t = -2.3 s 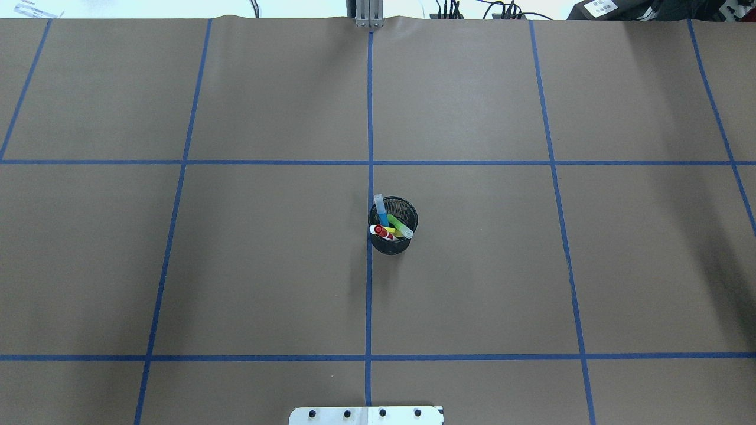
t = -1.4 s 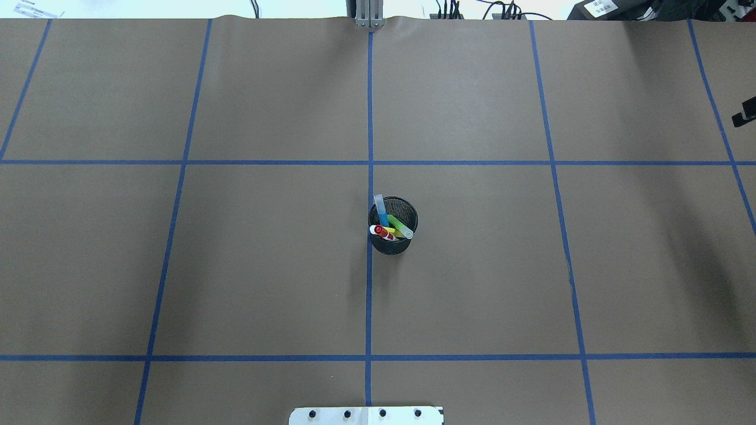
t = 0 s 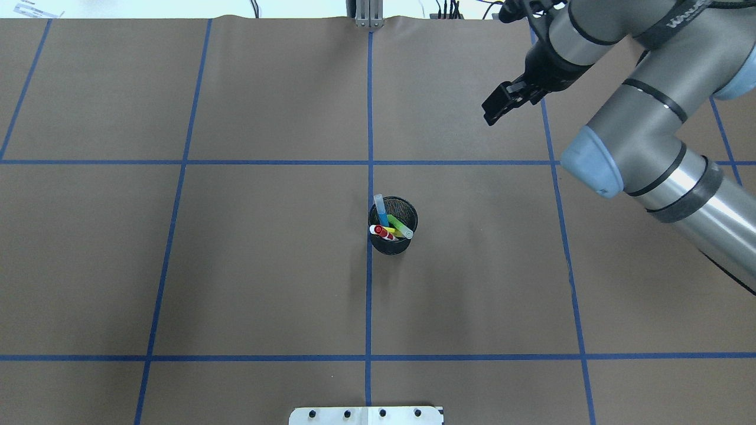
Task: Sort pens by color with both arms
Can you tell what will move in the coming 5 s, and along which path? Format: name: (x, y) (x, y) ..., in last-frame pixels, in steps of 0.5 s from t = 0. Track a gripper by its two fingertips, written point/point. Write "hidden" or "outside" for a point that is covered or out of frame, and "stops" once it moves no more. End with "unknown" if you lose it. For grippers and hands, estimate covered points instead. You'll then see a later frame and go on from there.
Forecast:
robot's right gripper: (488, 121)/(528, 102) (411, 139)/(452, 120) (369, 170)/(410, 151) (355, 185)/(393, 165) (352, 192)/(386, 174) (361, 195)/(390, 180) (373, 201)/(402, 185) (370, 202)/(399, 187) (368, 205)/(396, 191) (367, 203)/(390, 192) (371, 202)/(387, 194)

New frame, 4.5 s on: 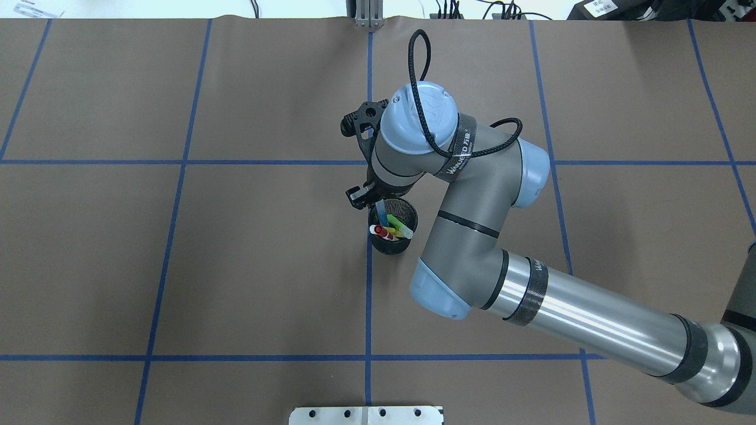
blue pen: (382, 212) (382, 212) (381, 213) (381, 213) (380, 214) (384, 186) (396, 157) (422, 140) (440, 141) (424, 170) (418, 171)
robot's left gripper: outside outside outside outside outside outside (34, 114)/(77, 120) (156, 139)/(201, 136) (215, 144)/(262, 139) (238, 144)/(285, 139) (241, 145)/(289, 140)
robot's right gripper: (367, 203)/(389, 192) (371, 202)/(387, 194) (373, 201)/(386, 195) (374, 201)/(382, 198) (371, 198)/(379, 195) (373, 157)/(382, 155) (400, 108)/(410, 106) (434, 92)/(443, 91) (439, 111)/(447, 112) (422, 142)/(430, 142) (413, 139)/(428, 140)

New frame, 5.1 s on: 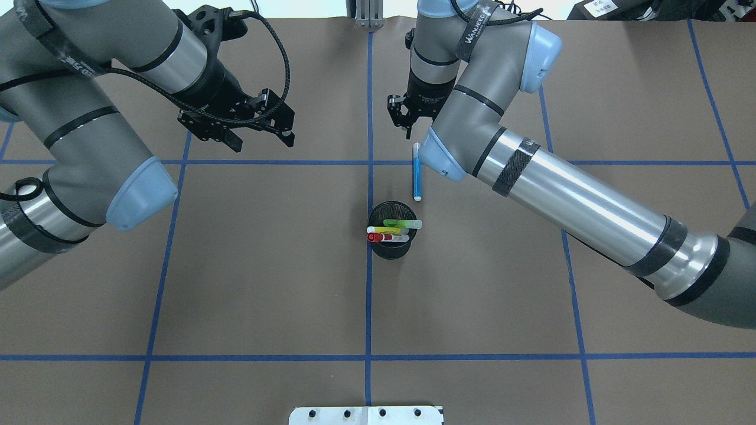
robot's left gripper: (243, 147)/(290, 142) (268, 177)/(315, 173) (306, 199)/(352, 190) (330, 215)/(374, 195) (344, 228)/(384, 207) (352, 234)/(389, 216) (361, 245)/(395, 230) (366, 247)/(393, 235) (369, 246)/(390, 237) (373, 245)/(387, 239) (378, 243)/(386, 240)
robot's right gripper: (410, 135)/(430, 136) (423, 100)/(467, 97) (458, 82)/(503, 77) (473, 82)/(519, 77) stops

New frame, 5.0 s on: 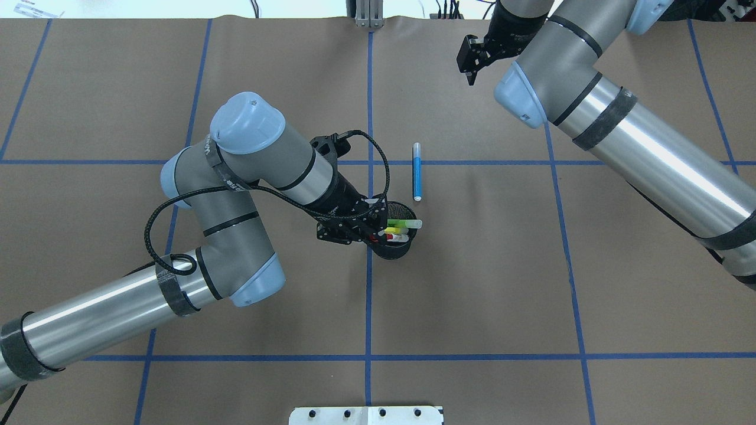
red and white marker: (387, 236) (383, 211) (379, 186) (368, 141) (364, 104) (359, 83) (371, 102) (394, 132) (398, 143) (402, 159) (404, 169)
green pen: (403, 223) (394, 218) (386, 213) (386, 212) (394, 215) (399, 222) stops
robot's left gripper: (378, 243)/(385, 240) (379, 239)/(387, 236) (368, 202)/(376, 198) (349, 149)/(357, 144) (356, 100)/(364, 95) (355, 92)/(362, 86) (374, 121)/(381, 117) (389, 138)/(396, 134) (389, 145)/(398, 141) (383, 152)/(415, 139) (340, 106)/(382, 88)
robot's right gripper: (471, 82)/(517, 75) (471, 82)/(517, 75) (471, 82)/(516, 75) (466, 86)/(512, 80) (461, 100)/(507, 95) (461, 106)/(509, 100) (461, 106)/(508, 101) (460, 106)/(508, 101) (459, 106)/(506, 101) (455, 104)/(503, 99) (433, 109)/(481, 109)

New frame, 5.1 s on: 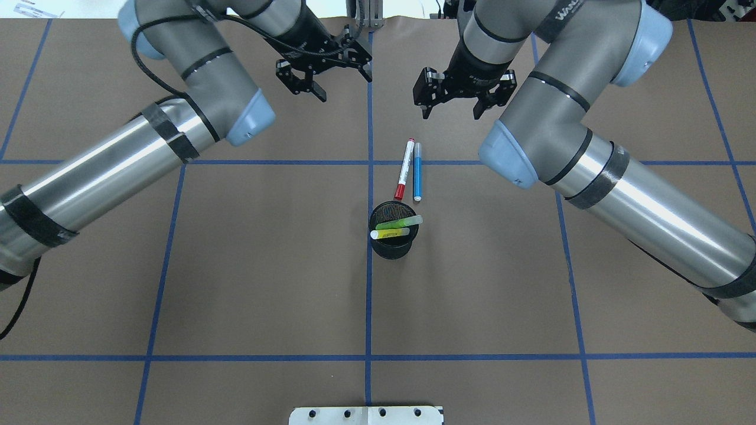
robot's left gripper: (327, 98)/(369, 80) (269, 76)/(309, 56) (230, 60)/(268, 38) stops
robot's right gripper: (425, 115)/(472, 115) (391, 141)/(435, 137) (375, 181)/(420, 175) (393, 191)/(438, 190) (395, 182)/(439, 186) (400, 181)/(440, 189) (396, 185)/(435, 197) (402, 196)/(441, 206) (394, 214)/(429, 222) (394, 219)/(422, 225) (399, 210)/(424, 216)

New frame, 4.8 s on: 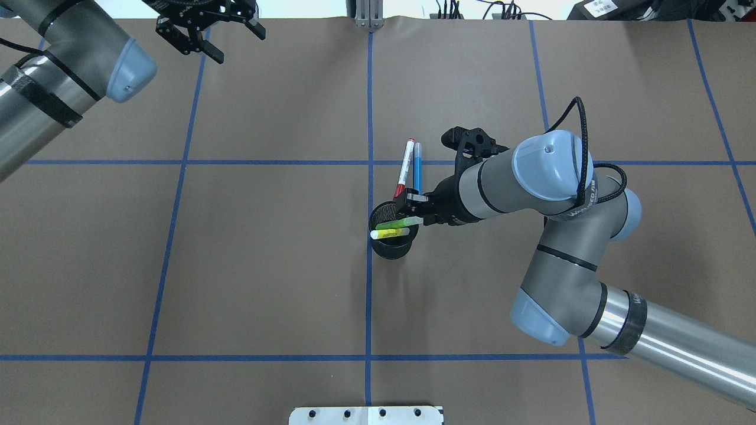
green pen: (399, 222) (400, 222) (399, 222) (399, 222) (399, 222) (399, 222) (399, 222) (401, 220) (406, 210) (412, 196) (419, 182)
robot's left gripper: (225, 60)/(263, 38) (225, 60)/(263, 38) (224, 60)/(263, 38) (224, 61)/(262, 39) (224, 61)/(262, 39) (224, 61)/(262, 39) (224, 61)/(262, 39) (225, 62)/(263, 40) (226, 63)/(264, 41) (230, 66)/(269, 46) (236, 71)/(275, 52)
robot's right gripper: (396, 213)/(423, 219) (400, 211)/(424, 216) (400, 218)/(423, 223) (403, 220)/(420, 224) (400, 219)/(417, 223) (401, 218)/(419, 222) (403, 217)/(417, 220) (406, 216)/(415, 218) (412, 204)/(420, 206) (417, 194)/(425, 197) (435, 163)/(443, 166)

